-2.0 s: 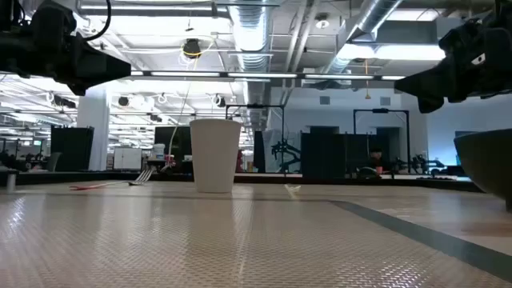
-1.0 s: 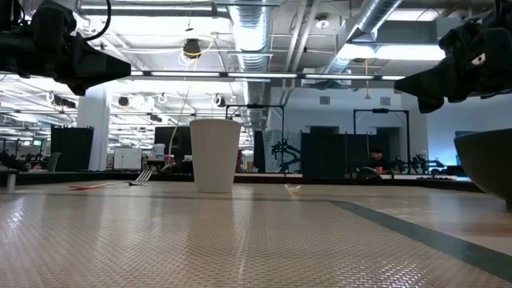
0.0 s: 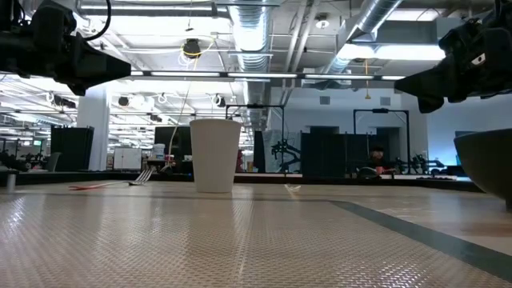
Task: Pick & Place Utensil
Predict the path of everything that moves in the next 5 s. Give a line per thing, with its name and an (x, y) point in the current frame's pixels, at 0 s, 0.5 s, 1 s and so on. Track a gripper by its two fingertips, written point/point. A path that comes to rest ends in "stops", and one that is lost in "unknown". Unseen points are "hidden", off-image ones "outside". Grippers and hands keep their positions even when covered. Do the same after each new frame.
robot's left gripper: (130, 71)/(129, 67) (130, 71)/(129, 67) (130, 71)/(129, 67) (130, 71)/(129, 67) (130, 71)/(129, 67) (133, 79)/(135, 76) (133, 81)/(135, 78) (133, 81)/(135, 78) (135, 71)/(136, 67) outside outside
robot's right gripper: (393, 86)/(393, 86) (393, 86)/(393, 86) (393, 86)/(393, 86) (393, 86)/(393, 86) (393, 86)/(393, 86) (392, 85)/(392, 85) (390, 75)/(390, 75) (400, 51)/(396, 55) outside/(394, 4) (444, 66)/(440, 81) outside

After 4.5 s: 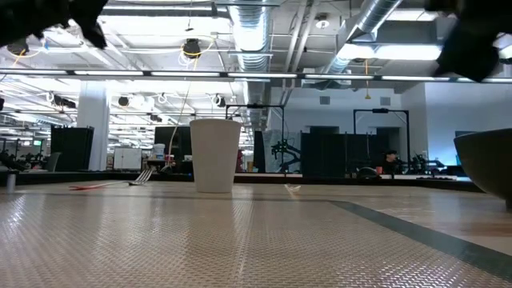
black ribbed bowl: (493, 164) (490, 164) (488, 164) (487, 164) (394, 82) (267, 36) (150, 41) (100, 105) (86, 125) stops
robot's right gripper: (444, 66)/(440, 81) outside outside outside (464, 67)/(464, 67) outside (202, 66)/(202, 66) (141, 120)/(139, 119) (152, 117)/(138, 119) outside outside

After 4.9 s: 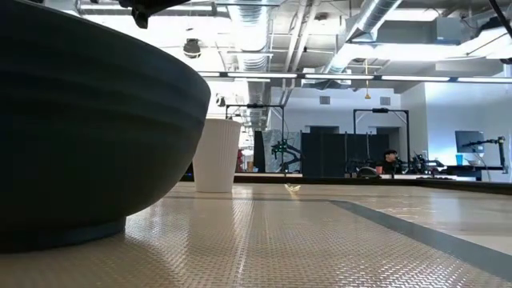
gold spoon with green handle: hidden hidden hidden hidden hidden hidden hidden (452, 199) (428, 200) (428, 205) (429, 206)
robot's left gripper: outside (189, 2)/outside stops
robot's right gripper: outside outside outside/(406, 9) outside outside outside outside (509, 208)/(509, 208) (463, 220)/(463, 220) (453, 202)/(441, 204) (426, 240)/(418, 238)

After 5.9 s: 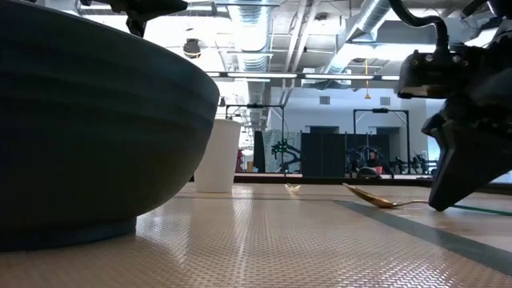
black ribbed bowl: (90, 128) (90, 128) (90, 128) (90, 128) (90, 128) (91, 128) (91, 128) (91, 122) (91, 113) (92, 110) (94, 125)
gold spoon with green handle: (432, 203) (359, 95) (294, 59) (233, 48) (201, 58) (193, 67) (196, 68) (205, 71) (204, 73) (197, 85) (199, 101)
robot's left gripper: (187, 5)/outside outside outside (9, 48)/(9, 48) (13, 65)/(13, 65) (12, 68)/(12, 68) (13, 77)/(12, 77) (13, 93)/(13, 93) (12, 100)/(11, 100) (11, 99)/(10, 99) (15, 50)/(14, 50)
robot's right gripper: (439, 216)/(438, 216) (353, 82)/(353, 82) outside (205, 16)/(205, 17) (183, 82)/(184, 83) (165, 90)/(167, 93) (148, 71)/(150, 75) (155, 90)/(157, 94) (153, 81)/(160, 94) (145, 77)/(161, 102) (135, 53)/(150, 80)

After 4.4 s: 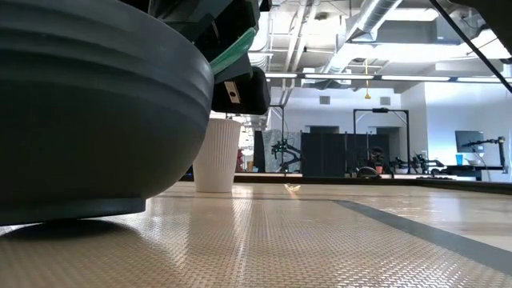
black ribbed bowl: (92, 107) (94, 122) (94, 128) stops
gold spoon with green handle: (196, 82) (199, 98) (200, 104) (200, 104) (200, 104) (200, 104) (200, 104) (200, 104) (200, 104) (201, 104) (203, 98)
robot's left gripper: (11, 100)/(11, 99) (14, 63)/(12, 63) outside (166, 46)/(169, 39) (143, 132)/(150, 129) (117, 172)/(125, 170) (106, 188)/(113, 188) (144, 161)/(144, 161) (174, 73)/(174, 73) outside outside
robot's right gripper: (146, 76)/(162, 101) (145, 74)/(161, 99) outside outside (313, 12)/(313, 12) (306, 24)/(306, 24) (305, 18)/(304, 18) (305, 6)/(305, 6) outside (286, 24)/(286, 24) outside

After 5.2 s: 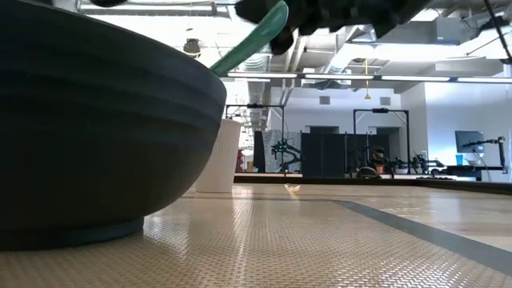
gold spoon with green handle: (208, 78) (216, 82) (210, 93) (146, 52) (161, 64) (163, 65) (181, 70) (198, 75) (183, 70) (173, 68) (172, 68)
robot's left gripper: outside (26, 76)/(24, 74) (22, 64)/(19, 61) outside (29, 87)/(25, 81) (32, 83)/(27, 77) (33, 84)/(29, 77) (36, 88)/(25, 73) (67, 82)/(57, 63) (145, 6)/outside (171, 5)/outside
robot's right gripper: (233, 9)/(233, 9) (225, 36)/(224, 36) (197, 55)/(197, 55) (190, 58)/(190, 58) (196, 64)/(196, 64) (197, 67)/(196, 67) (197, 99)/(197, 99) (199, 104)/(199, 104) (197, 96)/(197, 96) outside (284, 39)/(284, 39)

